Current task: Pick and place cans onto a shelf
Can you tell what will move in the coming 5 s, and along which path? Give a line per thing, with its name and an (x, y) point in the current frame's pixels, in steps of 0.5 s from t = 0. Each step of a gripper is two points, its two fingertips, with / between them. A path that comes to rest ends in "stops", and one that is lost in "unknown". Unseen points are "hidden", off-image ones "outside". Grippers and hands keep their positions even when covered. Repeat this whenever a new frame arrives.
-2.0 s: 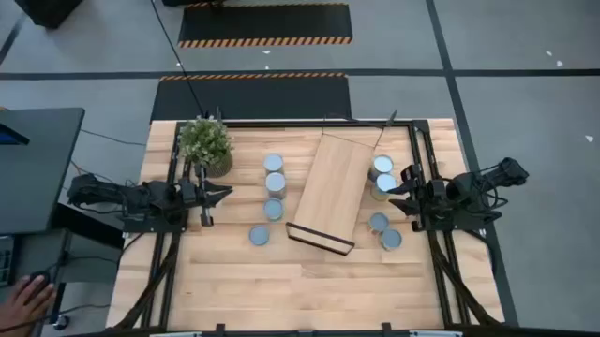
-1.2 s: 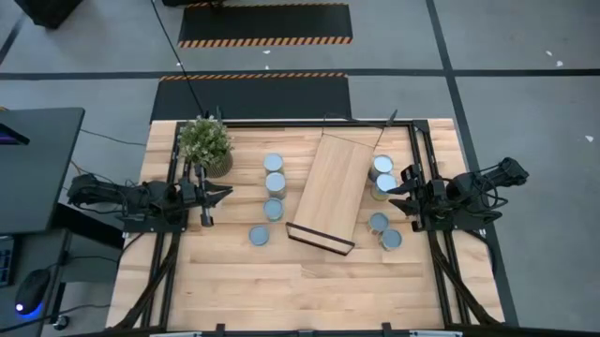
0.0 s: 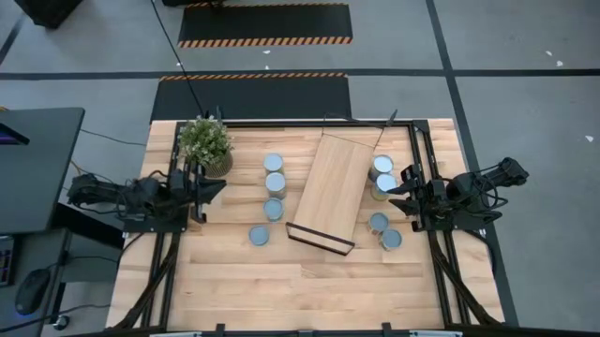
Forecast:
green-labelled can: (274, 166) (274, 166) (274, 166) (274, 166) (274, 166) (274, 166) (274, 166) (280, 163) (289, 160) (295, 158) (295, 158)
robot's left gripper: (226, 181)/(226, 184) (246, 175)/(248, 183) (266, 162)/(273, 176) (274, 150)/(284, 164) (274, 144)/(285, 157) (255, 156)/(264, 171) (257, 156)/(262, 172) (270, 155)/(276, 170) (282, 153)/(289, 166) (285, 150)/(289, 164) (285, 146)/(291, 164)
robot's right gripper: (388, 200)/(387, 191) (392, 195)/(391, 186) (395, 185)/(395, 176) (384, 168)/(387, 162) (375, 179)/(378, 168) (372, 187)/(379, 162) stops

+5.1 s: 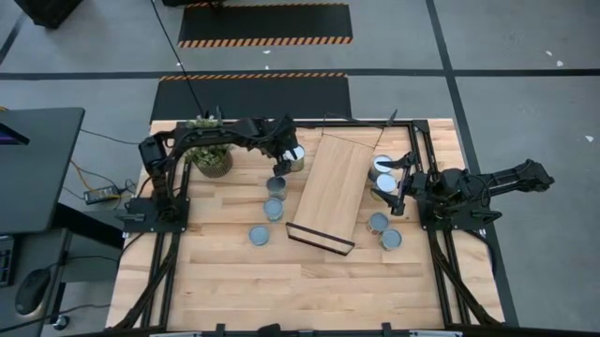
green-labelled can: (295, 158) (298, 156) (302, 155) (305, 145) (326, 148) (347, 154) (350, 154) (353, 156) (354, 156) stops
robot's left gripper: (284, 147)/(290, 165) (294, 142)/(299, 161) (298, 143)/(304, 159) (297, 128)/(306, 142) (323, 140)/(334, 154) (339, 144)/(350, 158) (340, 146)/(352, 159) (345, 147)/(357, 159) (346, 150)/(358, 163) (346, 150)/(355, 166) (348, 140)/(357, 158)
robot's right gripper: (370, 188)/(376, 163) (370, 188)/(376, 163) (369, 188)/(375, 163) (370, 182)/(378, 158) (366, 175)/(376, 153) (361, 175)/(371, 154) (353, 170)/(365, 149) (346, 165)/(358, 145) stops

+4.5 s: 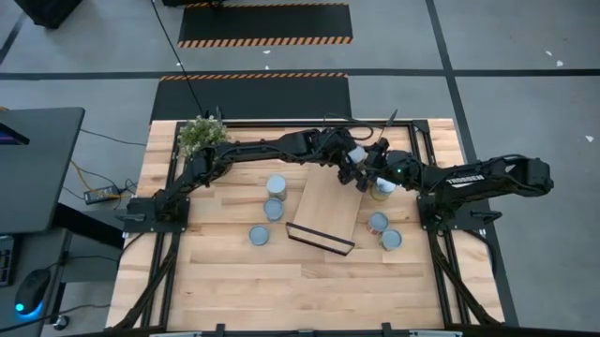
robot's left gripper: (346, 150)/(355, 166) (348, 140)/(357, 158) (337, 143)/(345, 160) (330, 146)/(337, 165) (323, 159)/(328, 178) (313, 157)/(319, 175) (298, 156)/(305, 173) (296, 157)/(304, 173) (295, 157)/(304, 173) (305, 148)/(317, 160) (314, 151)/(326, 162)
robot's right gripper: (345, 166)/(354, 148) (346, 165)/(356, 148) (347, 166)/(356, 149) (347, 169)/(354, 151) (346, 167)/(352, 149) (342, 162)/(349, 145) (343, 163)/(352, 144) (347, 162)/(356, 143) (353, 160)/(363, 141) stops

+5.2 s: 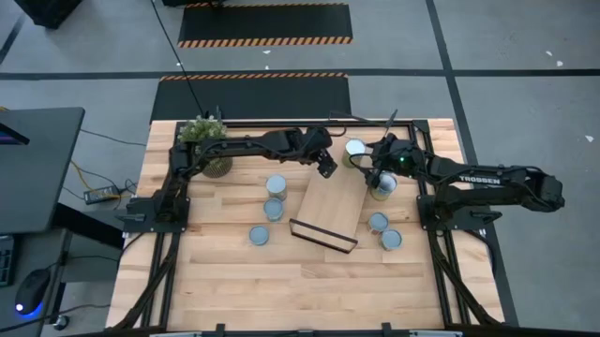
robot's left gripper: (317, 150)/(329, 160) (327, 141)/(340, 152) (333, 142)/(346, 152) (334, 144)/(345, 157) (305, 151)/(315, 165) (287, 166)/(296, 182) (267, 184)/(275, 199) (255, 183)/(263, 197) (267, 179)/(275, 192) (274, 175)/(284, 193) (280, 174)/(289, 191)

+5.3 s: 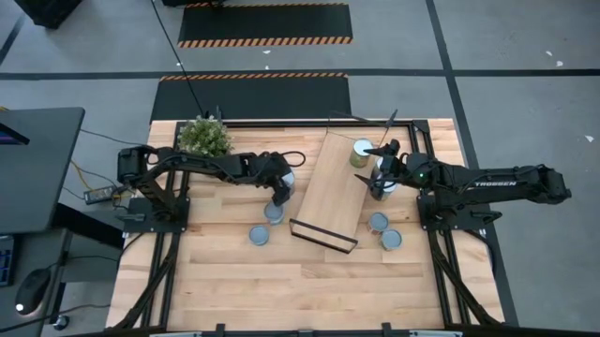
silver can with pale label: (285, 183) (290, 173) (295, 163) (310, 160) (323, 159) (333, 151) (335, 153) (335, 155) (335, 155) (335, 155) (338, 152)
robot's left gripper: (282, 172)/(291, 189) (284, 168)/(292, 183) (291, 153)/(298, 169) (308, 148)/(315, 165) (322, 147)/(328, 164) (335, 137)/(338, 154) (335, 139)/(340, 160) (342, 136)/(344, 160) (321, 136)/(324, 159) (321, 119)/(328, 140) (324, 140)/(326, 162)

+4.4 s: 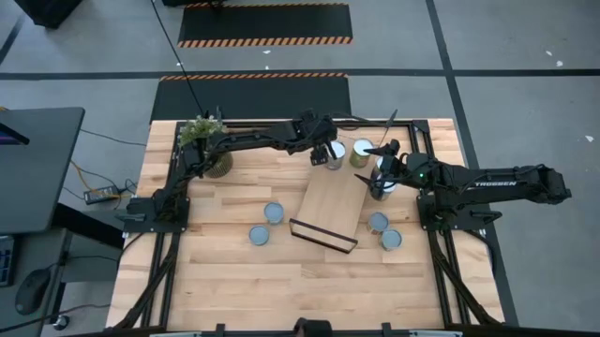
silver can with pale label: (335, 155) (338, 152) (341, 149) stops
robot's left gripper: (318, 123)/(324, 144) (322, 130)/(325, 153) (331, 135)/(334, 158) (324, 126)/(328, 149) (322, 139)/(325, 162) (322, 138)/(325, 162) (319, 145)/(322, 168) (305, 149)/(311, 172) (296, 151)/(303, 174) (285, 156)/(291, 179) (283, 167)/(287, 190)
robot's right gripper: (355, 174)/(364, 151) (356, 171)/(366, 148) (356, 171)/(366, 149) (356, 172)/(366, 149) (368, 159)/(383, 140) (364, 156)/(378, 138) (361, 160)/(374, 141) (354, 171)/(363, 151) (340, 165)/(346, 145) (335, 151)/(340, 133) (334, 154)/(341, 137)

